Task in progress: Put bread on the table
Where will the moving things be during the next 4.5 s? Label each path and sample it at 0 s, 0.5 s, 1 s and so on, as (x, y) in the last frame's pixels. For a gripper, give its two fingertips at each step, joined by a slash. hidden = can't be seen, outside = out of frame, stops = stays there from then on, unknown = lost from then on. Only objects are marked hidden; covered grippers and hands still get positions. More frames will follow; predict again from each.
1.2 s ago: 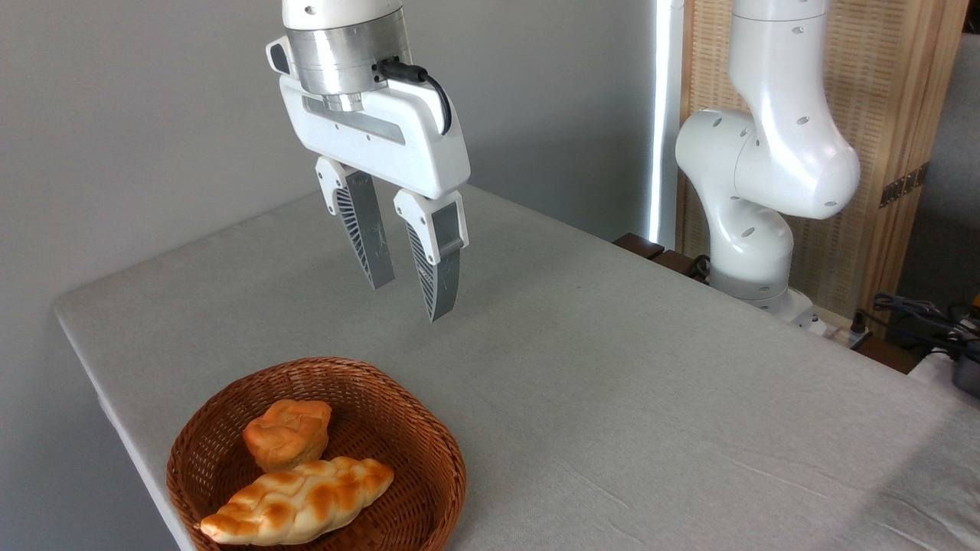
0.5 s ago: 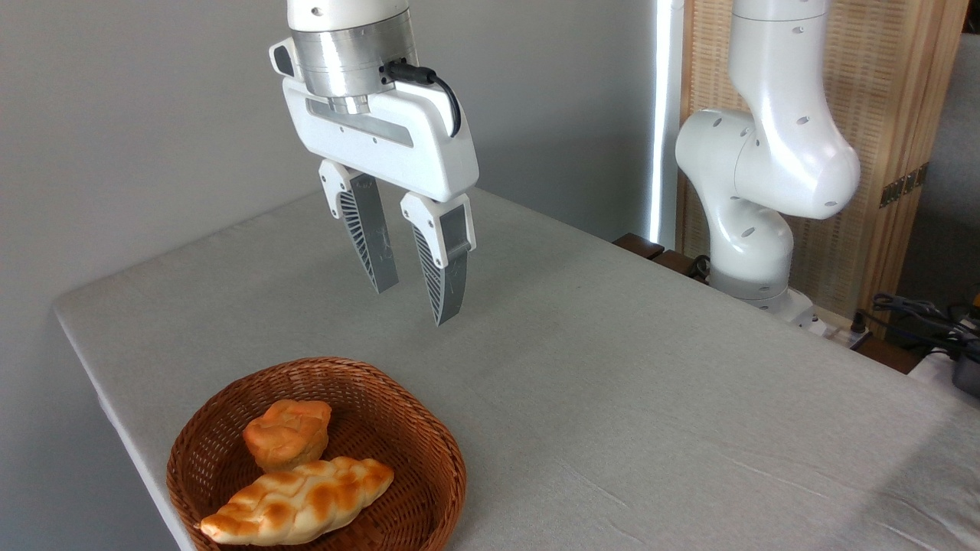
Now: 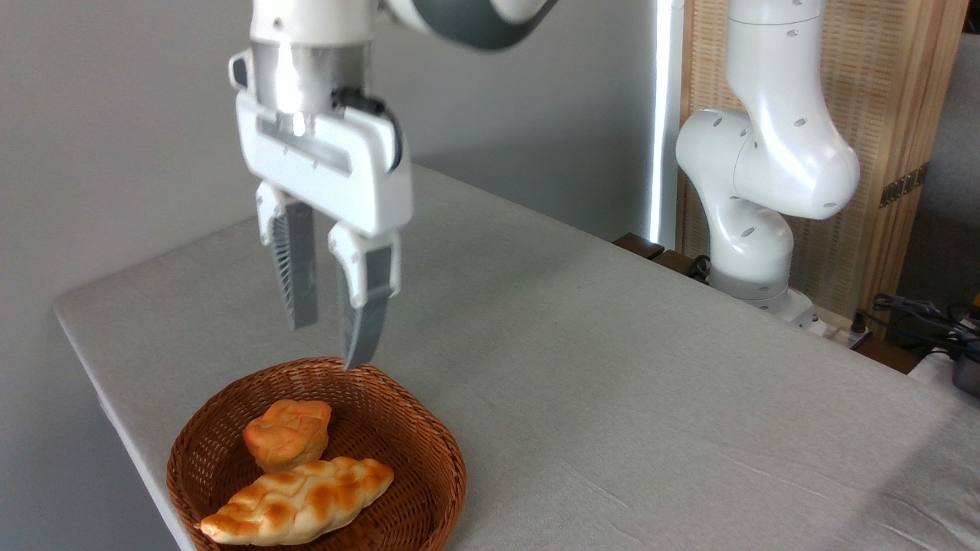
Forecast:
long braided bread loaf: (299, 502) (299, 502) (299, 502) (290, 493) (300, 428) (485, 333) (551, 358) (557, 379) (562, 395) (562, 395)
robot gripper: (305, 326)/(357, 367) (294, 415)/(330, 463) (286, 489)/(306, 537) (283, 484)/(293, 511) (294, 415)/(306, 436) (471, 329)/(488, 342) (537, 357)/(556, 370) (518, 348)/(552, 378) (484, 330)/(534, 372) (395, 272)/(455, 309)

